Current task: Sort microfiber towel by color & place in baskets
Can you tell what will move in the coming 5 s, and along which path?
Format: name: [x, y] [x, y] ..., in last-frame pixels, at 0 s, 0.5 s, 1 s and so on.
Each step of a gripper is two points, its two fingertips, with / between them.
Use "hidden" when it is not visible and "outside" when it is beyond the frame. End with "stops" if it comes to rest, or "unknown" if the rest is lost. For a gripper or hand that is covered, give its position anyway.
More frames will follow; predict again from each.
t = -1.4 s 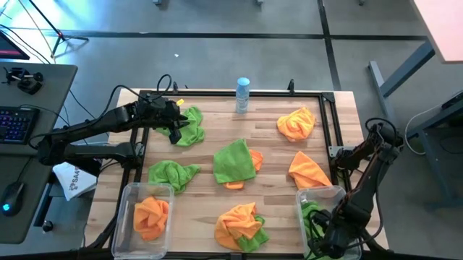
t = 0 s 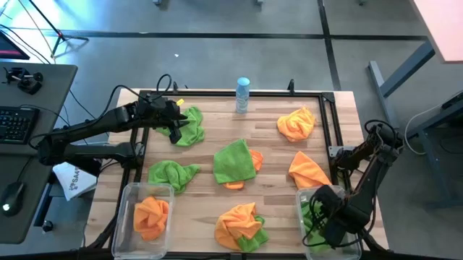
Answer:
green microfiber towel: [184, 126] [184, 126] [184, 126] [184, 126] [184, 126] [184, 126] [184, 126] [182, 127] [180, 128] [193, 127] [210, 127]
robot's left gripper: [188, 118]/[189, 122] [188, 118]/[189, 122] [188, 118]/[189, 122] [188, 118]/[189, 122] [189, 116]/[191, 119] [191, 113]/[193, 117] [189, 109]/[191, 116] [190, 116]/[195, 121] [193, 127]/[199, 130] [198, 135]/[198, 135] [209, 126]/[209, 126]
robot's right gripper: [328, 206]/[329, 205] [324, 213]/[325, 212] [322, 217]/[328, 213] [320, 208]/[325, 201] [282, 169]/[285, 164] [257, 142]/[258, 141] [243, 126]/[243, 126] [250, 123]/[250, 123] [278, 127]/[278, 126] [292, 128]/[292, 127] [292, 124]/[292, 124]

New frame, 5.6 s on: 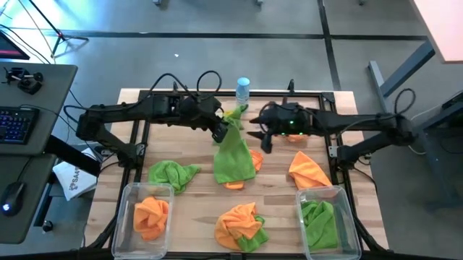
green microfiber towel: [230, 126] [231, 124] [231, 122] [239, 124] [252, 128] [271, 140] [314, 182] [334, 221] [327, 224] [325, 222] [324, 220]
robot's left gripper: [227, 122]/[227, 122] [242, 126]/[242, 126] [241, 124]/[241, 124] [239, 119]/[240, 120] [218, 110]/[220, 114] [189, 114]/[191, 118] [183, 119]/[185, 123] [185, 115]/[186, 120] stops
robot's right gripper: [247, 133]/[249, 122] [229, 132]/[232, 120] [230, 124]/[230, 122] [230, 124]/[230, 123] [232, 123]/[232, 123] [269, 133]/[269, 133] [307, 171]/[307, 171] [330, 215]/[330, 215] [321, 220]/[321, 220] [320, 223]/[320, 221] [325, 232]/[325, 225]

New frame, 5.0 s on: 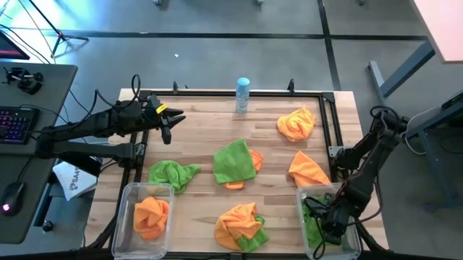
orange microfiber towel: [297, 124] [297, 124] [297, 124] [297, 124] [297, 124] [296, 124] [296, 125] [295, 126] [295, 128] [292, 133] [274, 131]
robot's left gripper: [184, 112]/[186, 116] [184, 112]/[186, 116] [184, 113]/[186, 117] [194, 118]/[195, 122] [201, 129]/[202, 133] [200, 125]/[201, 129] [200, 123]/[201, 128] [200, 124]/[201, 128] [199, 128]/[200, 132] [198, 132]/[199, 137] [198, 132]/[199, 137]
robot's right gripper: [325, 232]/[325, 225] [334, 226]/[335, 218] [316, 188]/[317, 184] [287, 157]/[287, 157] [274, 145]/[274, 145] [287, 119]/[287, 119] [297, 126]/[297, 126] [294, 126]/[301, 125] [293, 133]/[303, 130] [294, 137]/[294, 137] [279, 132]/[279, 132]

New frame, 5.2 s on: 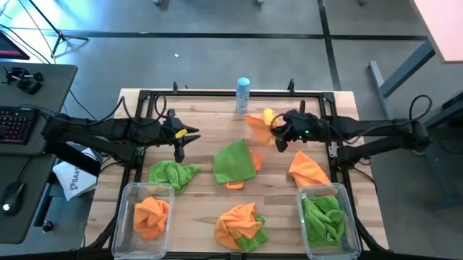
orange microfiber towel: [263, 128] [247, 131] [232, 132] [229, 129] [225, 126] [204, 130] [182, 134] [171, 156] [162, 183] [154, 211] [152, 216]
robot's left gripper: [199, 131]/[200, 136] [202, 129]/[203, 134] [214, 121]/[217, 132] [229, 120]/[231, 132] [230, 124]/[230, 125] [217, 118]/[217, 118] [183, 125]/[183, 125] [156, 172]/[156, 172] [144, 209]/[144, 209] [151, 217]/[151, 217] [149, 217]/[149, 217]
robot's right gripper: [272, 130]/[272, 130] [260, 130]/[260, 130] [245, 133]/[245, 133] [235, 132]/[235, 132] [234, 133]/[234, 133] [240, 126]/[242, 120] [266, 124]/[270, 118] [269, 122]/[273, 116] [268, 116]/[272, 110] [263, 123]/[267, 117] [263, 125]/[266, 119]

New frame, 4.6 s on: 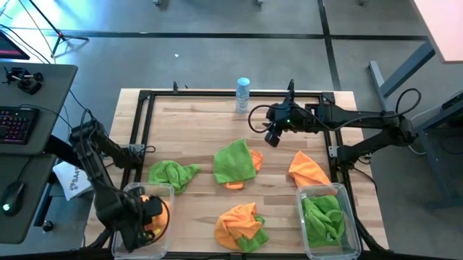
robot's left gripper: [150, 217]/[150, 217] [149, 218]/[149, 218] [150, 213]/[149, 217] [146, 215]/[144, 221] [143, 197]/[141, 204] [164, 160]/[165, 167] [187, 148]/[188, 155] [210, 148]/[211, 155] [213, 145]/[214, 150] [212, 144]/[214, 149] [208, 147]/[209, 152]
robot's right gripper: [263, 124]/[266, 118] [263, 125]/[266, 120] [263, 124]/[267, 119] [263, 123]/[267, 119] [262, 124]/[266, 121] [256, 130]/[260, 127] [241, 143]/[245, 140] [249, 145]/[253, 142] [243, 146]/[247, 143] [237, 154]/[238, 154] [247, 149]/[247, 149]

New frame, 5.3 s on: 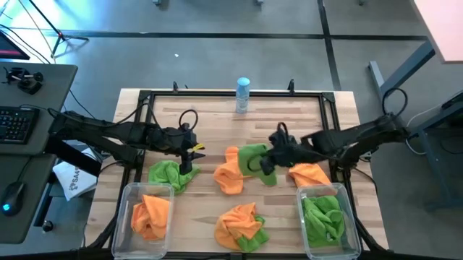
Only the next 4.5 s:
green microfiber towel: [256, 162] [284, 178] [313, 227] [323, 229] stops
robot's right gripper: [262, 154]/[262, 154] [285, 172]/[285, 172] [325, 219]/[325, 219] [332, 211]/[332, 211] [326, 217]/[326, 217] [324, 218]/[324, 218] [320, 214]/[320, 214] [321, 218]/[321, 217] [325, 216]/[325, 211] [329, 214]/[329, 208]

